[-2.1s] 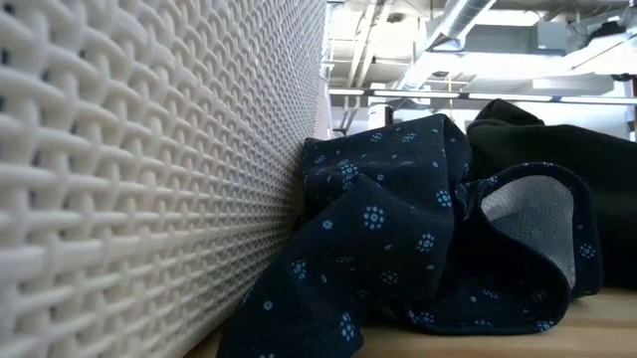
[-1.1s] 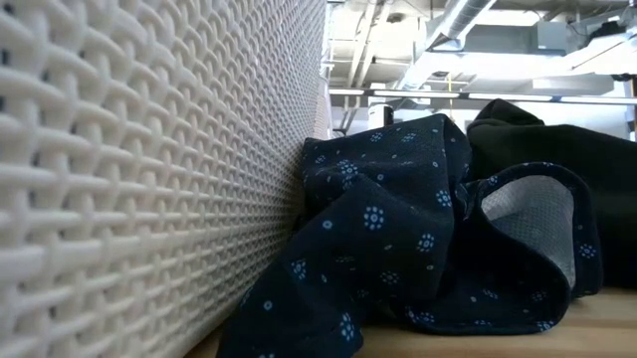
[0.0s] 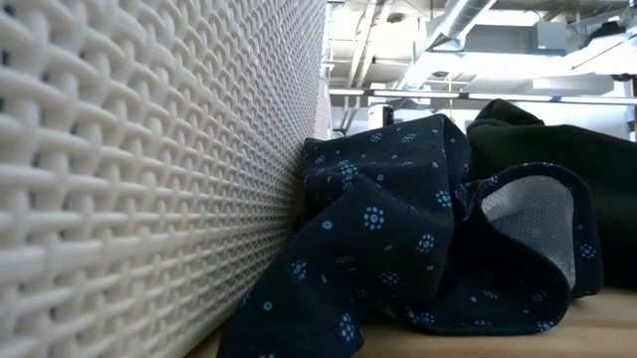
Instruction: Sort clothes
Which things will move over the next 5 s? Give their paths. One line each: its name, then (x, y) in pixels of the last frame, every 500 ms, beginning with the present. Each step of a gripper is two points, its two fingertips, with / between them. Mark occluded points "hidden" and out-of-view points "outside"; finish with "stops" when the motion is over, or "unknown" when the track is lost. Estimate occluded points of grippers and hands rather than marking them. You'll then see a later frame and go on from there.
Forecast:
black garment: (559, 194) (559, 194) (559, 194) (559, 194) (560, 194) (562, 196) (513, 139) (450, 85) (420, 75) (412, 74) (408, 66)
right gripper: outside outside outside outside (494, 120)/(532, 106) (516, 164)/(538, 161) (470, 8)/(478, 8) outside outside outside outside

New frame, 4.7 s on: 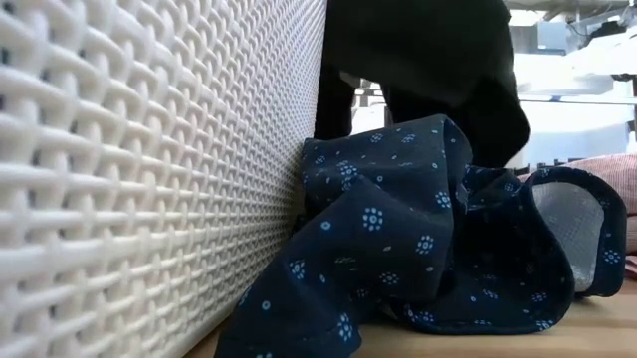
black garment: (420, 70) (400, 63) (372, 56) (350, 52) hidden hidden hidden hidden hidden hidden hidden

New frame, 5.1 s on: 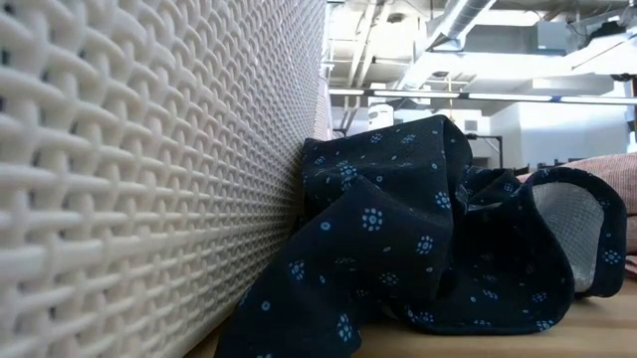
white woven basket: (149, 166) (149, 166) (155, 168) (155, 168) (155, 168) (159, 170) stops
navy floral garment: (421, 245) (421, 245) (429, 247) (429, 247) (429, 247) (437, 247) (443, 247) stops
right gripper: outside outside outside outside outside outside outside outside outside (442, 51)/(486, 22) (419, 101)/(444, 90)

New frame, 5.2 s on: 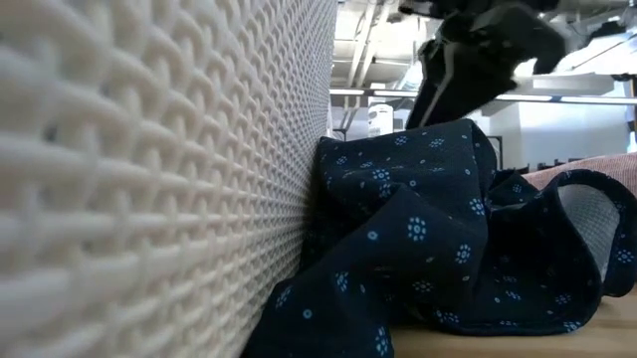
white garment: hidden hidden hidden hidden hidden hidden (404, 112) (388, 20) (377, 16) (370, 22) (371, 18)
right gripper: (403, 134)/(416, 135) (403, 121)/(412, 121) (418, 178)/(436, 182) (430, 181)/(442, 185) (425, 177)/(432, 179) (412, 156)/(418, 158) (405, 96)/(410, 98) outside outside outside outside

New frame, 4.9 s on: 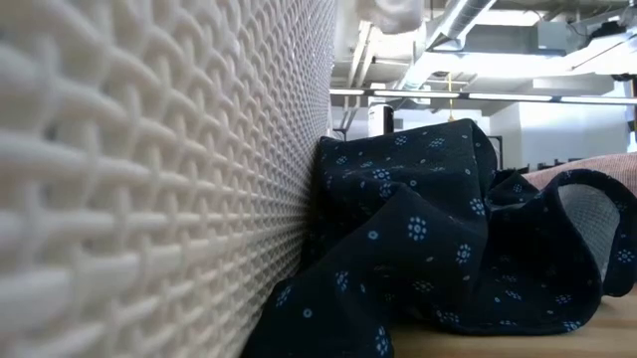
white garment: (370, 20) (376, 8) (368, 14) (361, 8) hidden hidden hidden hidden hidden hidden hidden
right gripper: outside outside outside outside outside outside outside outside (578, 27)/(584, 33) (566, 46)/(572, 51) (611, 43)/(617, 48)

